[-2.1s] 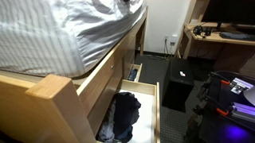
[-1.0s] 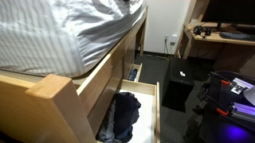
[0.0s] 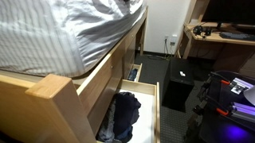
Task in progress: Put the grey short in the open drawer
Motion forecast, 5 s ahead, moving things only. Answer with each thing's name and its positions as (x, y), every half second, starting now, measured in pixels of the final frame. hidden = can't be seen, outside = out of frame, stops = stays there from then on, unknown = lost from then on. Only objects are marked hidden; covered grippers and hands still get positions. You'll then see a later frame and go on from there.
grey shorts: (126, 1) (126, 1) (128, 1) (130, 2) (141, 5) (160, 11) (160, 16) (142, 20) (136, 28) (137, 35) (138, 42)

